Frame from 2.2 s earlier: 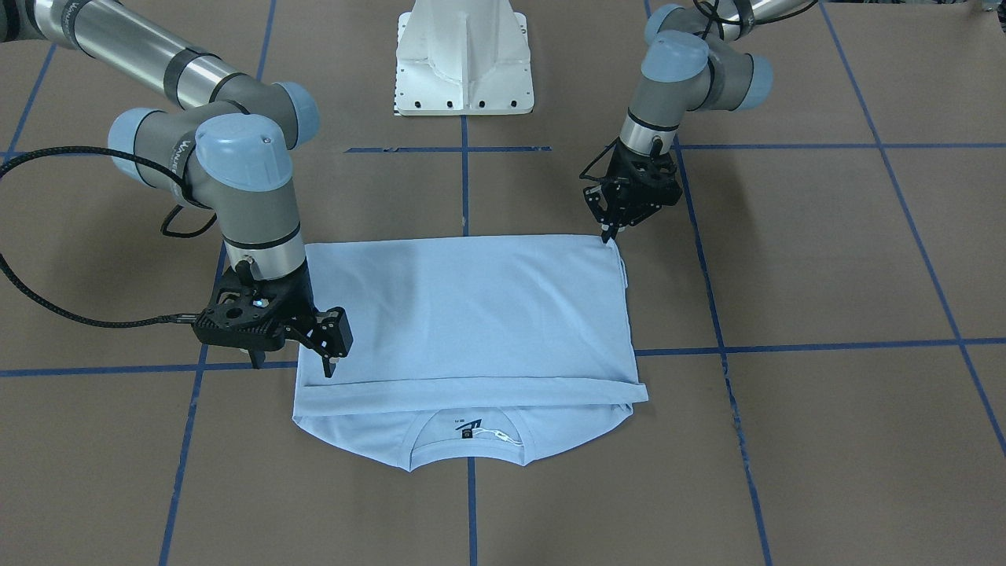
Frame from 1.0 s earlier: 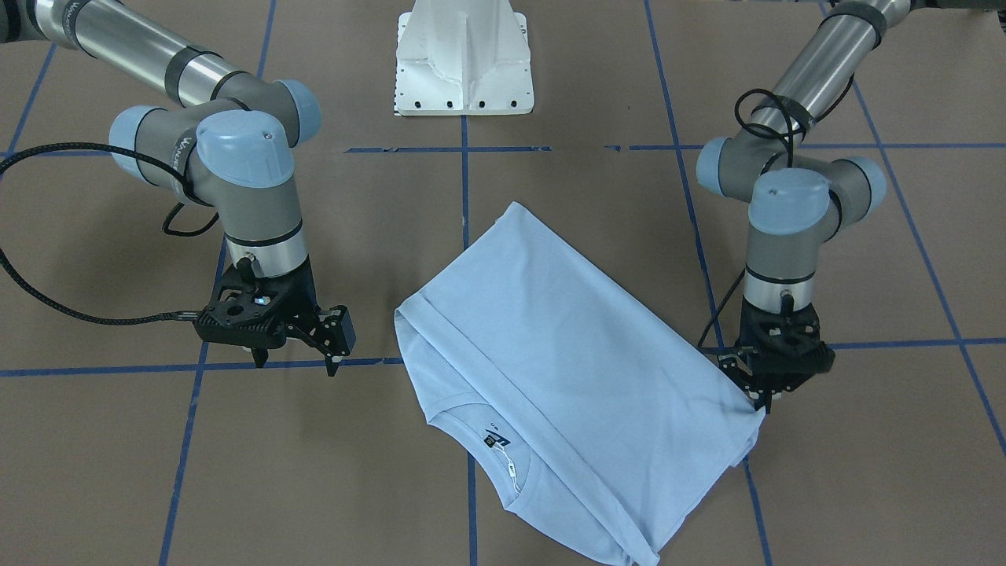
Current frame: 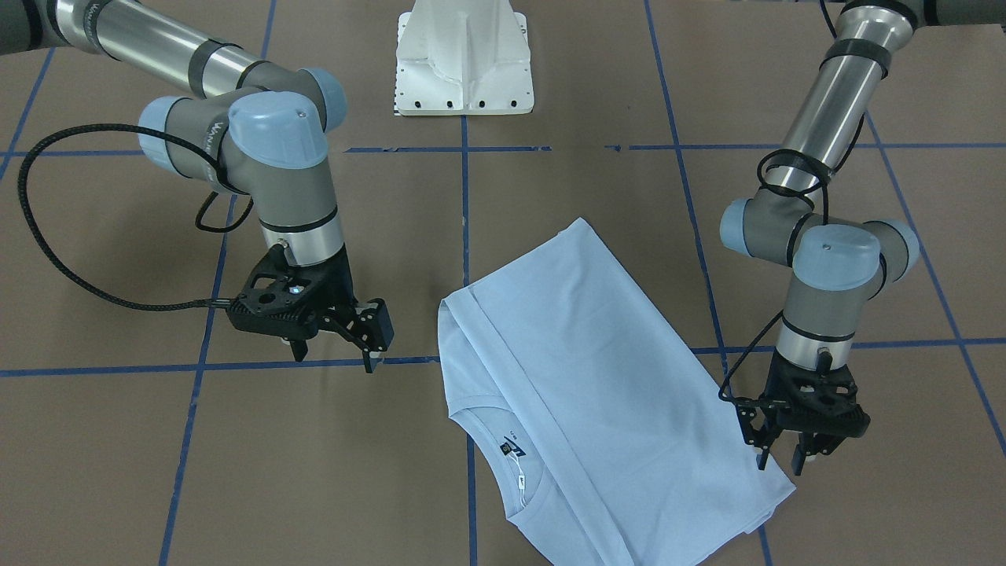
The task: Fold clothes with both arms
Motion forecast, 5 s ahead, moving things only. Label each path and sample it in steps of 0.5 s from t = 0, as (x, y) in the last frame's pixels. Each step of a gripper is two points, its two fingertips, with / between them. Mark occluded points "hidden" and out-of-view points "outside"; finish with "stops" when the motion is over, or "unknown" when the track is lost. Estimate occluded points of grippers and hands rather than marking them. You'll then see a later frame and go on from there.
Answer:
light blue T-shirt: (600, 406) (600, 406) (600, 406) (600, 406) (600, 406) (600, 406) (568, 384) (525, 356) (492, 332) (483, 314) (475, 299)
robot's left gripper: (791, 472)/(763, 468) (804, 455)/(736, 443) (802, 454)/(733, 441) (802, 453)/(734, 441) (803, 452)/(735, 440) (802, 450)/(734, 438) (799, 449)/(732, 437) (795, 448)/(728, 436) (790, 446)/(723, 434) (786, 445)/(719, 431) (782, 443)/(716, 429)
robot's right gripper: (369, 368)/(306, 358) (445, 374)/(392, 355) (456, 358)/(423, 343) (458, 348)/(428, 335) (457, 348)/(429, 336) (452, 345)/(439, 339) (447, 337)/(446, 337) (405, 288)/(405, 288) (386, 199)/(385, 199) (388, 178)/(381, 177) (419, 156)/(374, 156)

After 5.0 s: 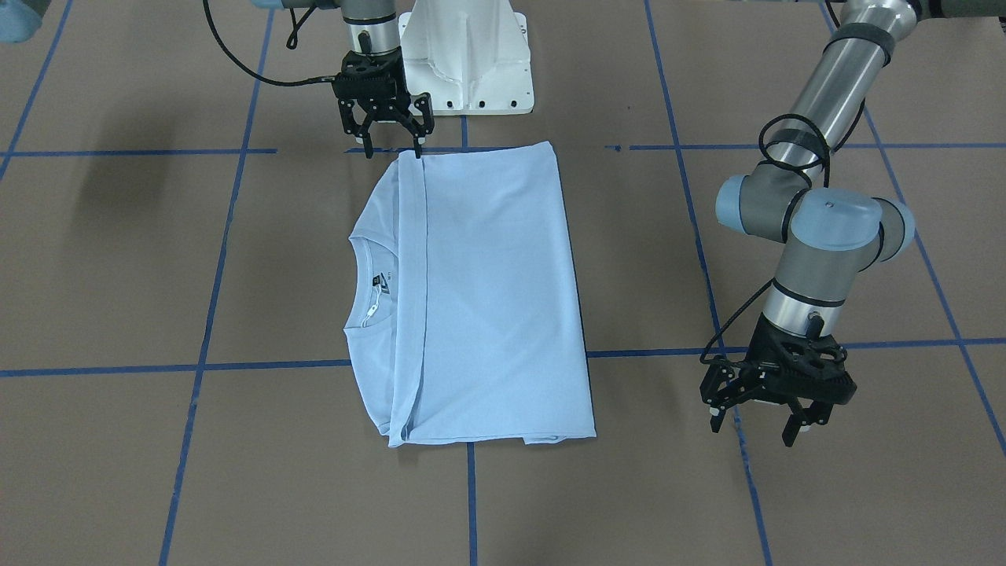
light blue T-shirt: (475, 299) (475, 299) (475, 299) (475, 299) (475, 299) (475, 299) (475, 299) (470, 293) (465, 287) stops
robot's right gripper: (417, 159)/(374, 159) (428, 139)/(382, 146) (420, 144)/(403, 148) (423, 147)/(408, 152) (421, 153)/(406, 158) (419, 155)/(407, 159) (415, 157)/(415, 157) (414, 155)/(414, 155) (383, 159)/(383, 159) (377, 142)/(376, 142) (385, 152)/(368, 151)

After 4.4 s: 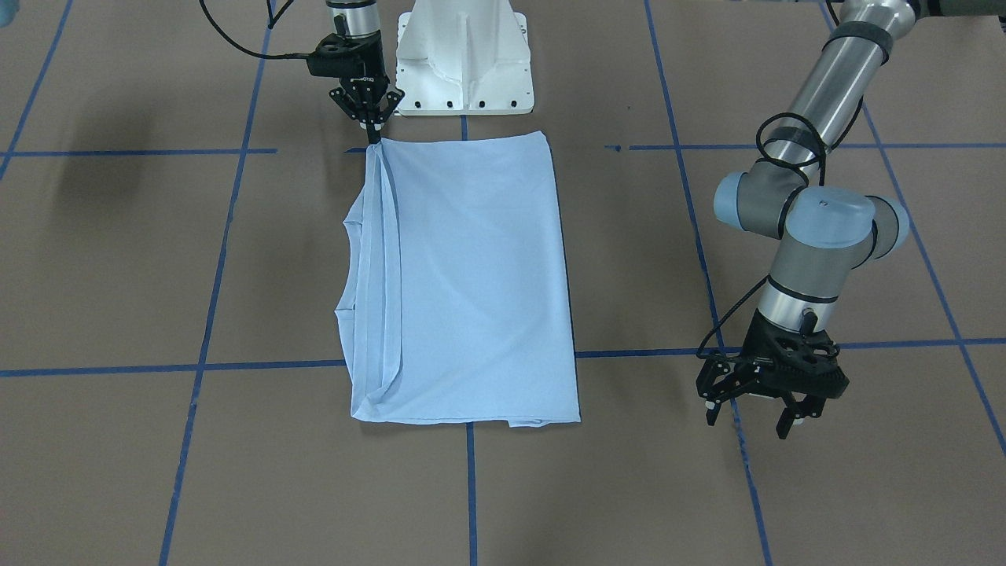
robot's left gripper: (777, 436)/(712, 423) (776, 433)/(711, 420) (774, 432)/(709, 419) (772, 431)/(708, 419) (775, 428)/(710, 416) (776, 426)/(712, 414) (776, 426)/(712, 414) (772, 425)/(708, 413) (769, 424)/(706, 411) (763, 422)/(700, 408) (716, 370)/(659, 356)
robot's right gripper: (376, 144)/(376, 144) (381, 149)/(370, 148) (406, 156)/(362, 159) (405, 167)/(364, 171) (393, 184)/(376, 187) (388, 187)/(383, 188) (386, 188)/(386, 188) (367, 191)/(367, 191) (358, 191)/(354, 191) (378, 193)/(340, 194) (396, 189)/(347, 192)

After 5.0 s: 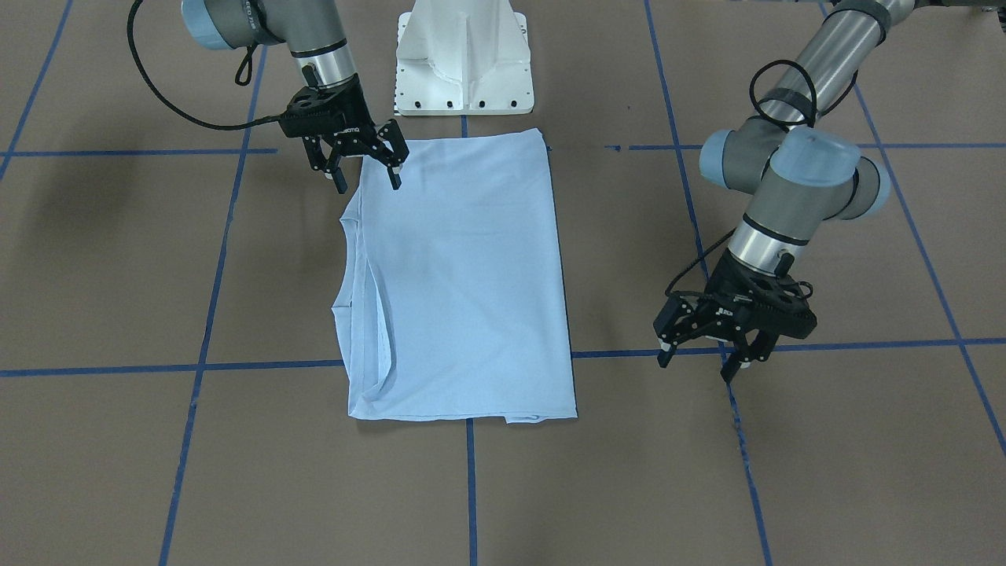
robot's left gripper: (723, 380)/(664, 366) (645, 230)/(600, 213) (595, 164)/(560, 156) (557, 146)/(529, 145) (539, 149)/(510, 149) (539, 145)/(509, 145) (543, 137)/(512, 139) (544, 137)/(512, 139) (539, 140)/(515, 142) (540, 144)/(516, 146) (536, 147)/(521, 148)

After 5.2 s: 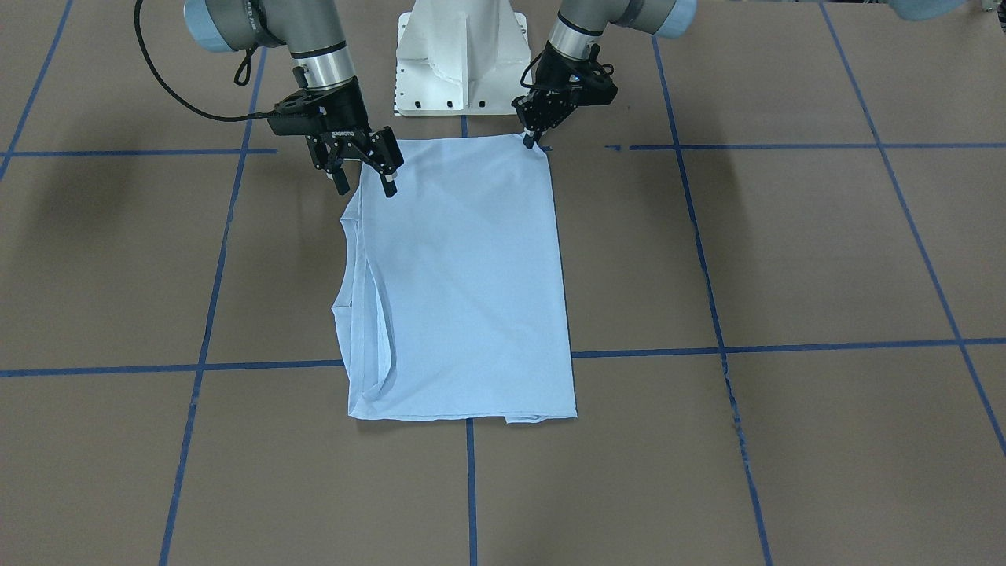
light blue T-shirt: (456, 280) (456, 280) (456, 280) (456, 280) (456, 280) (456, 280) (456, 280) (456, 280) (456, 280) (456, 276) (452, 241)
robot's left gripper: (531, 148)/(525, 148) (528, 146)/(527, 146) (528, 146)/(527, 146) (528, 146)/(527, 146) (528, 147)/(527, 147) (528, 147)/(527, 147) (528, 146)/(527, 147) (527, 146)/(527, 146) (527, 146)/(527, 146) (523, 139)/(522, 139) (522, 89)/(521, 89)
robot's right gripper: (391, 197)/(348, 195) (388, 195)/(353, 188) (380, 193)/(345, 183) (378, 194)/(347, 184) (384, 197)/(356, 188) (386, 198)/(358, 190) (386, 198)/(359, 190) (383, 198)/(363, 192) (374, 196)/(373, 196) (376, 189)/(375, 189) (376, 142)/(374, 142)

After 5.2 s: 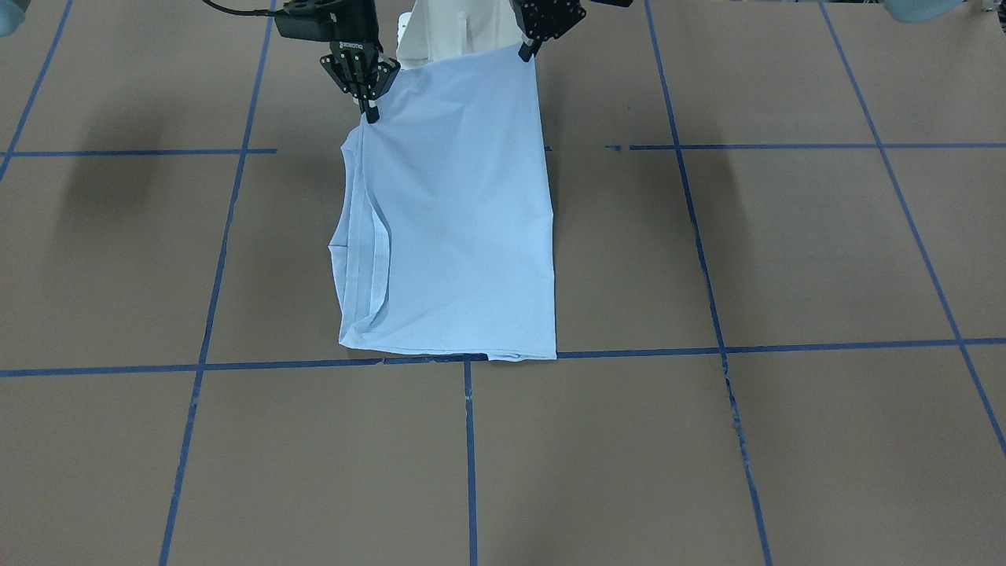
light blue T-shirt: (450, 217) (450, 237) (450, 256) (448, 272) (444, 285) (442, 295) stops
robot's left gripper: (525, 62)/(524, 62) (528, 72)/(526, 72) (530, 125)/(529, 125) (536, 192)/(535, 192) (536, 272)/(535, 272) (546, 332)/(545, 333) (549, 349)/(546, 349) (576, 337)/(524, 334) (597, 337)/(540, 330) stops
robot's right gripper: (373, 124)/(371, 123) (360, 158)/(359, 158) (359, 203)/(357, 202) (363, 254)/(361, 253) (358, 286)/(357, 285) (359, 288)/(357, 287) (367, 293)/(359, 289) (386, 298)/(345, 285) (421, 272)/(363, 268) (430, 254)/(376, 260) (430, 248)/(380, 254)

